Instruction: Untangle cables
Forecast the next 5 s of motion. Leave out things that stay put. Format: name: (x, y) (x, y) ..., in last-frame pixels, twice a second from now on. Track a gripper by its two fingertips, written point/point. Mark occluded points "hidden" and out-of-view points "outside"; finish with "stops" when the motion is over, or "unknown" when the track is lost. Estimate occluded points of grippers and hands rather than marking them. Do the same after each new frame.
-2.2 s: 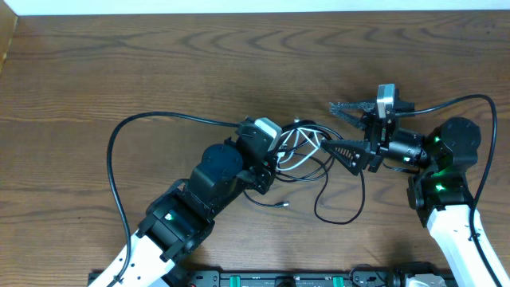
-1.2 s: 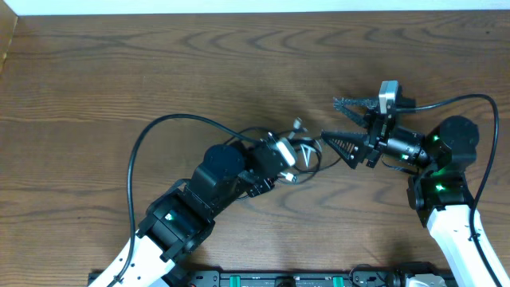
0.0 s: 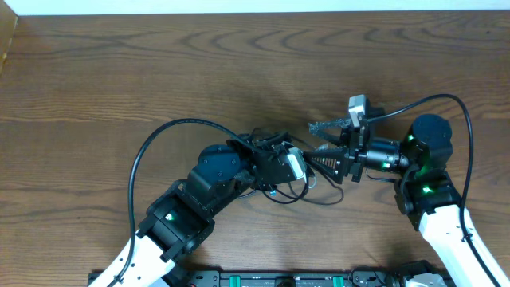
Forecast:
white cable: (299, 163) (286, 166) (283, 163) (286, 165) (290, 169) (292, 171) (290, 169) (288, 168) (285, 164) (288, 162) (294, 166)
robot's left gripper: (288, 135)/(288, 137) (281, 129)/(282, 131) (276, 126)/(277, 127) (285, 136)/(286, 138) (293, 146)/(293, 148) (294, 145)/(295, 147) (293, 143)/(293, 145) (279, 132)/(280, 133) (265, 126)/(266, 127) (269, 126)/(271, 127) (280, 134)/(281, 135)
robot's right gripper: (304, 155)/(310, 131) (301, 160)/(306, 137) (300, 167)/(303, 139) (300, 162)/(304, 133) (301, 156)/(305, 127) (301, 157)/(305, 132) (301, 160)/(304, 137) (301, 146)/(309, 124) (301, 144)/(310, 122) (300, 155)/(306, 126) (302, 150)/(304, 138)

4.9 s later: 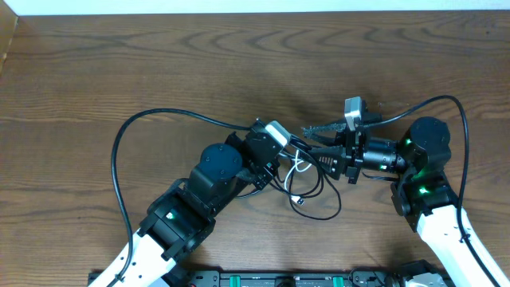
black cable: (298, 175) (298, 172) (300, 169) (306, 164) (309, 163) (309, 168) stops
white cable: (294, 166) (293, 164) (295, 162) (306, 152) (317, 154) (320, 163) (317, 163) (314, 164) stops
robot's left gripper: (280, 133)/(281, 134) (279, 134)/(281, 136) (275, 130)/(285, 140) (263, 125)/(277, 137) (255, 124)/(273, 138) (271, 150)/(284, 168) (269, 149)/(281, 167) (267, 136)/(288, 172) (277, 135)/(298, 177) (282, 141)/(297, 172) (288, 144)/(300, 169)
robot's right gripper: (301, 152)/(304, 135) (302, 145)/(302, 145) (306, 142)/(306, 142) (324, 131)/(324, 131) (331, 145)/(331, 145) (331, 152)/(331, 152) (331, 153)/(331, 153) (328, 161)/(328, 161) (323, 166)/(323, 166) (324, 162)/(324, 162) (328, 154)/(328, 154)

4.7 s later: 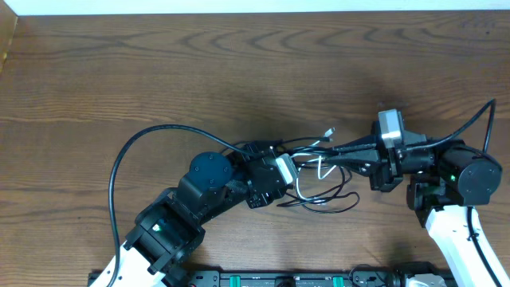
black cable: (306, 171) (306, 170) (306, 169) (306, 168) (305, 168) (302, 173) (297, 176) stops
white cable: (311, 166) (312, 164) (313, 163) (313, 161) (313, 161) (310, 165) (300, 160) (300, 155) (303, 158) (303, 157) (301, 150)
robot's left gripper: (284, 143)/(297, 170) (292, 150)/(298, 164) (293, 153)/(297, 161) (292, 151)/(298, 163) (294, 155)/(295, 157) (292, 153)/(293, 155) (276, 139)/(277, 141) (275, 138)/(276, 140) (286, 146)/(287, 148) (287, 147)/(288, 148) (282, 144)/(283, 146)
robot's right gripper: (327, 156)/(327, 156) (328, 153)/(328, 153) (329, 150)/(329, 150) (330, 144)/(330, 144) (330, 143)/(330, 143) (336, 151)/(336, 112) (334, 144)/(333, 117) (329, 150)/(330, 127) (325, 146)/(327, 127) (321, 138)/(321, 133) (319, 145)/(323, 125)

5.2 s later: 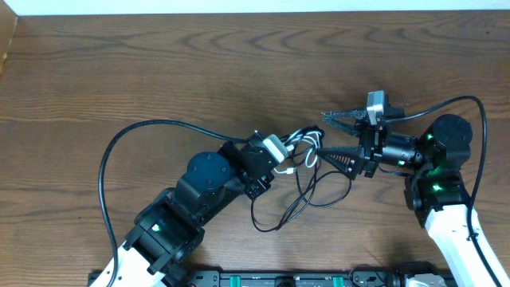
black cable: (296, 173) (284, 175) (282, 174) (283, 173) (284, 172) (284, 171) (288, 172) (282, 179) (291, 174) (299, 169) (302, 167)
white cable: (300, 147) (283, 151) (281, 151) (283, 150) (285, 150) (284, 150) (292, 151) (283, 161) (288, 154) (292, 146) (288, 143)
robot's left gripper: (278, 141)/(279, 142) (269, 132)/(270, 134) (264, 130)/(265, 131) (260, 128)/(262, 129) (273, 132)/(274, 133) (276, 131)/(278, 133) (284, 134)/(286, 135) (284, 134)/(286, 136) (281, 133)/(282, 134) (258, 130)/(260, 131) (260, 131)/(261, 132)
robot's right gripper: (318, 150)/(324, 120) (297, 167)/(300, 134) (301, 157)/(307, 127) (300, 165)/(304, 131) (293, 171)/(298, 135) (281, 188)/(282, 150) (280, 177)/(282, 152) (273, 178)/(274, 168) (273, 174)/(273, 174) (301, 153)/(301, 153) (346, 126)/(346, 126)

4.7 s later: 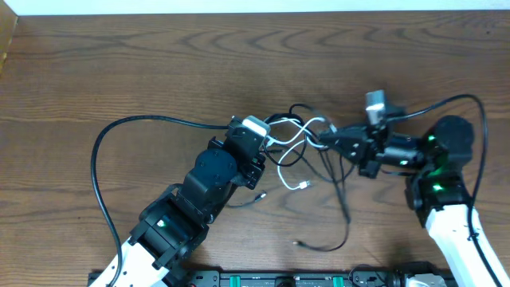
black cable: (303, 167) (302, 166) (303, 167) (308, 170) (312, 175) (313, 181) (315, 179) (319, 164) (322, 151) stops
white cable: (294, 143) (284, 143) (287, 143) (303, 146) (312, 155) (313, 166) (316, 163) (323, 139) (328, 118) (329, 114) (327, 112)
robot's left gripper: (258, 130)/(260, 131) (260, 131)/(261, 132) (262, 128)/(264, 129) (286, 139)/(287, 140) (306, 146)/(307, 148) (310, 150)/(311, 151) (301, 128)/(321, 170) (283, 123)/(312, 168) (306, 149)/(323, 200) (309, 137)/(335, 177) (316, 126)/(344, 157)
robot's right gripper: (321, 137)/(321, 137) (352, 125)/(352, 125) (352, 136)/(356, 115) (353, 122)/(365, 104) (332, 148)/(338, 119) (326, 156)/(326, 146) (325, 153)/(325, 153) (342, 120)/(342, 120) (348, 107)/(348, 107) (346, 107)/(346, 107) (343, 108)/(343, 108)

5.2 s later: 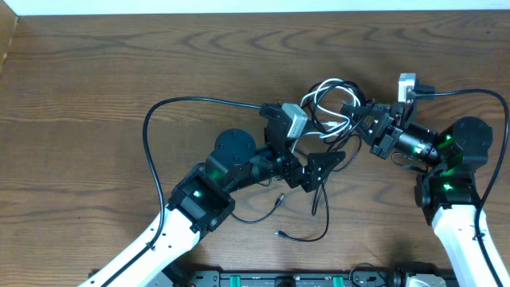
black cable: (323, 147) (318, 151) (317, 155) (312, 159) (309, 163) (307, 166) (304, 167) (302, 161) (300, 161) (298, 162) (300, 166)
white cable: (327, 112) (323, 114) (321, 123) (320, 130) (317, 136) (313, 141) (308, 141) (303, 139) (296, 133) (291, 130) (297, 135)
robot's left gripper: (317, 125)/(344, 154) (324, 128)/(339, 144) (330, 130)/(331, 131) (316, 118)/(318, 119) (304, 116)/(305, 117) (295, 122)/(297, 123) (289, 134)/(290, 135) (284, 133)/(285, 133) (282, 131)/(283, 132) (285, 135)/(286, 135) (298, 147)/(299, 148)
robot's right gripper: (343, 110)/(343, 110) (335, 114)/(335, 114) (332, 123)/(332, 123) (328, 140)/(328, 140) (326, 146)/(326, 146) (326, 149)/(326, 149) (325, 138)/(325, 138) (329, 125)/(330, 122) (329, 126)/(333, 115) (325, 136)/(335, 114) (327, 131)/(338, 110)

